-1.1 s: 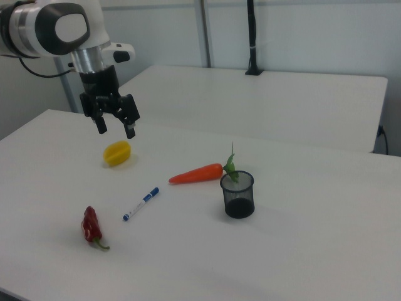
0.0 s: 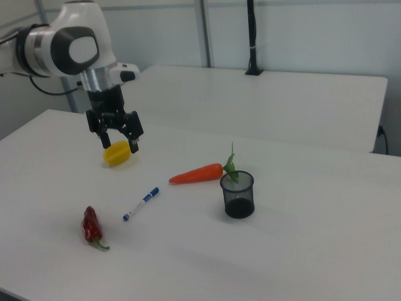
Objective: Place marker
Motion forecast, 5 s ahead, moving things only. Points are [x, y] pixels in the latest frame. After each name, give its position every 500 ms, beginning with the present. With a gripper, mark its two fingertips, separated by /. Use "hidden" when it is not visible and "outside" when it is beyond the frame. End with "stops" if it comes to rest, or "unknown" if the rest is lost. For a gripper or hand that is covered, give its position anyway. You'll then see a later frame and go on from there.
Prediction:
blue and white marker: [141, 204] [141, 204] [141, 204] [141, 204] [141, 204] [141, 203] [137, 189] [133, 176] [130, 162] [178, 161] [206, 163]
gripper: [135, 151]/[110, 147] [145, 178]/[123, 172] [153, 193]/[131, 187] [156, 199]/[141, 193] [152, 199]/[146, 197] [152, 200]/[146, 198] [151, 199]/[147, 198] [142, 181]/[138, 180] [140, 157]/[136, 156] [187, 161]/[183, 159] [234, 138]/[229, 137]

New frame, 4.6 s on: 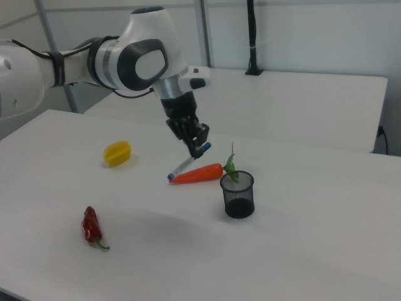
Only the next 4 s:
blue and white marker: [189, 161] [211, 163] [233, 165] [245, 172] [240, 186] stops
gripper: [200, 156]/[195, 155] [241, 136]/[237, 134] [256, 148]/[251, 146] [254, 162]/[250, 160] [257, 162]/[244, 158] [242, 150]/[220, 143] [179, 138]/[157, 134] [129, 131]/[103, 129] [132, 139]/[106, 136]

